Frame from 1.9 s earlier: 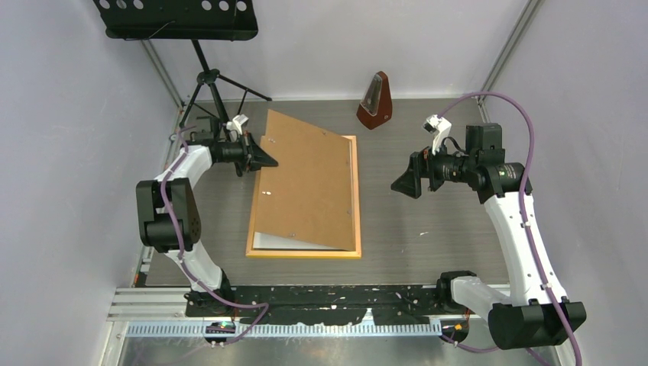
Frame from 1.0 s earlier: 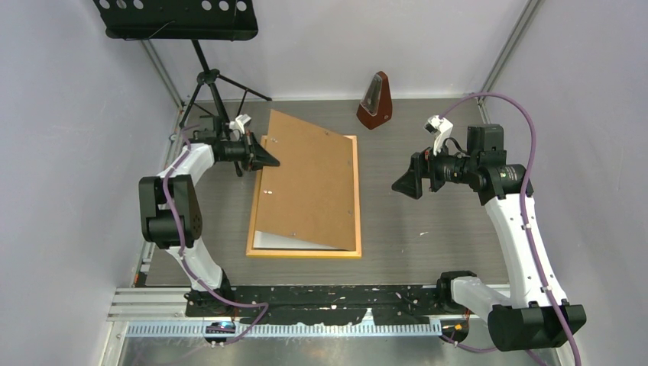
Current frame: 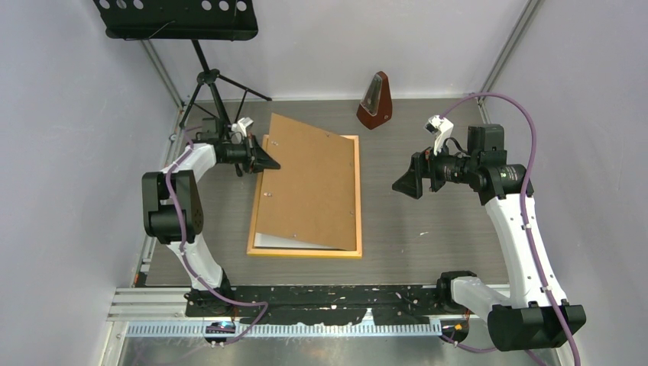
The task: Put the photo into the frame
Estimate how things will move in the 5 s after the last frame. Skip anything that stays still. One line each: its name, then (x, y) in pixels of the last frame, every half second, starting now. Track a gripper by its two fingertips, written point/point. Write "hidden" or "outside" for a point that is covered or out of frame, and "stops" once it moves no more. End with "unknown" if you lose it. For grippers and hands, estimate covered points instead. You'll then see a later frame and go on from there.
wooden picture frame: (307, 195) (307, 195) (307, 195) (307, 195) (307, 195) (309, 195) (317, 198) (326, 203) (334, 207) (341, 211) (343, 214)
brown backing board: (309, 185) (307, 188) (307, 193) (307, 195) (307, 195) (309, 195) (317, 198) (326, 203) (334, 207) (341, 211) (343, 214)
robot's left gripper: (280, 166)/(281, 166) (276, 178)/(282, 171) (263, 187)/(280, 176) (247, 177)/(269, 171) (250, 189)/(271, 185) (257, 193)/(272, 190) (264, 197)/(273, 195) (280, 207)/(291, 207) (288, 211)/(301, 211) (291, 210)/(293, 210) (293, 209)/(293, 209)
robot's right gripper: (394, 185)/(411, 173) (394, 185)/(411, 173) (394, 186)/(411, 173) (394, 185)/(412, 172) (373, 184)/(392, 171) (356, 190)/(374, 183) (357, 188)/(365, 186) (377, 197)/(383, 195) (382, 202)/(393, 198) (379, 194)/(397, 187) (383, 175)/(400, 169)

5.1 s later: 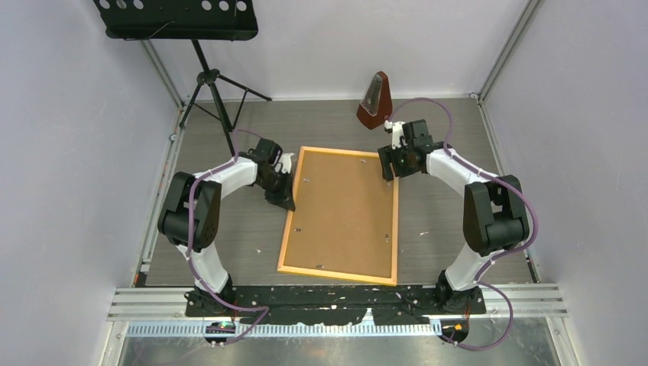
robot's right gripper: (384, 177)/(402, 171) (386, 184)/(403, 178) (386, 188)/(399, 183) (389, 186)/(399, 183) (392, 185)/(400, 183) (394, 189)/(407, 184) (396, 188)/(409, 184) (395, 185)/(409, 182) (393, 187)/(406, 183) stops

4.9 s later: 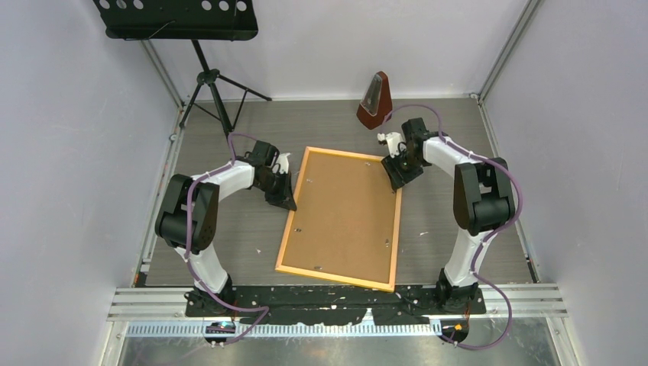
robot's right gripper: (393, 189)/(403, 183) (393, 190)/(403, 182) (395, 190)/(404, 181) (394, 190)/(404, 179) (395, 190)/(404, 178) (395, 190)/(404, 178) (395, 191)/(404, 179) (395, 191)/(409, 186) (397, 190)/(403, 188) (392, 176)/(398, 176) (386, 165)/(403, 161)

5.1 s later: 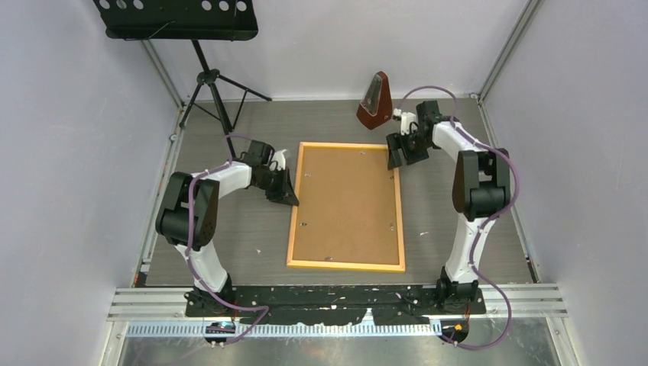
wooden picture frame: (347, 206) (349, 206) (352, 206) (354, 205) (354, 205) (354, 205) (355, 206) (355, 206) (355, 206) (356, 206) (361, 209)
brown backing board: (347, 205) (349, 205) (352, 205) (354, 204) (354, 204) (354, 204) (355, 205) (355, 205) (355, 205) (356, 205) (361, 208)
robot's left gripper: (297, 204)/(297, 204) (297, 204)/(297, 204) (300, 203)/(301, 202) (301, 201)/(301, 201) (301, 201)/(301, 201) (301, 201)/(301, 201) (301, 201)/(302, 201) (302, 201)/(302, 201) (302, 201)/(302, 201) (301, 202)/(303, 201) (294, 199)/(311, 196)
robot's right gripper: (389, 168)/(406, 164) (398, 210)/(414, 201) (393, 219)/(407, 210) (395, 223)/(408, 212) (396, 224)/(409, 213) (397, 223)/(409, 213) (400, 224)/(409, 212) (402, 225)/(411, 211) (399, 211)/(411, 202) (404, 207)/(409, 205) (412, 206)/(417, 204)

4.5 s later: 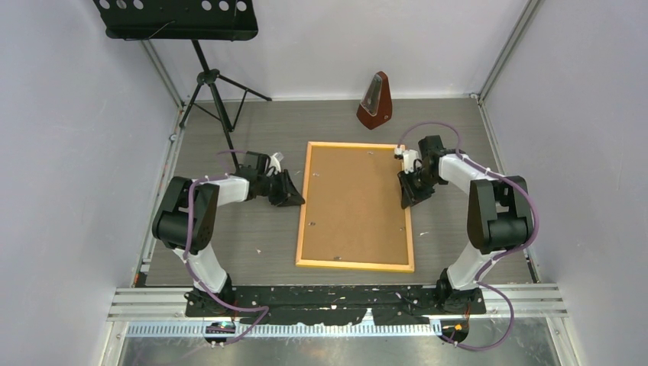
robot's left gripper: (300, 203)/(304, 201) (295, 196)/(313, 194) (302, 182)/(320, 184) (305, 183)/(323, 184) (307, 179)/(323, 180) (307, 181)/(322, 182) (307, 181)/(323, 183) (308, 180)/(323, 182) (307, 178)/(322, 180) (307, 179)/(321, 181) (306, 184)/(320, 186)

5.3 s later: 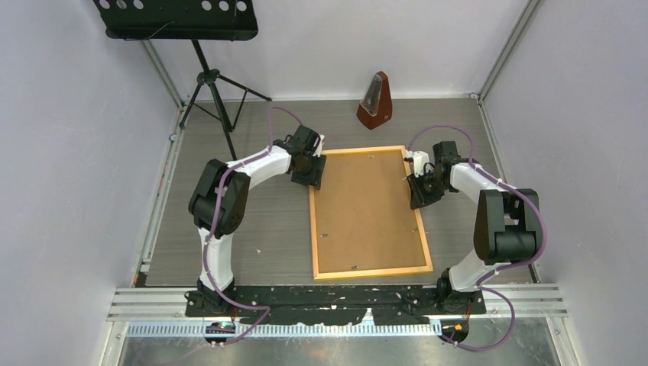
robot's left gripper: (308, 185)/(319, 187) (309, 185)/(318, 187) (309, 185)/(314, 185) (310, 184)/(315, 185) (306, 180)/(318, 183) (300, 184)/(318, 188) (296, 194)/(315, 200) (302, 213)/(320, 221) stops

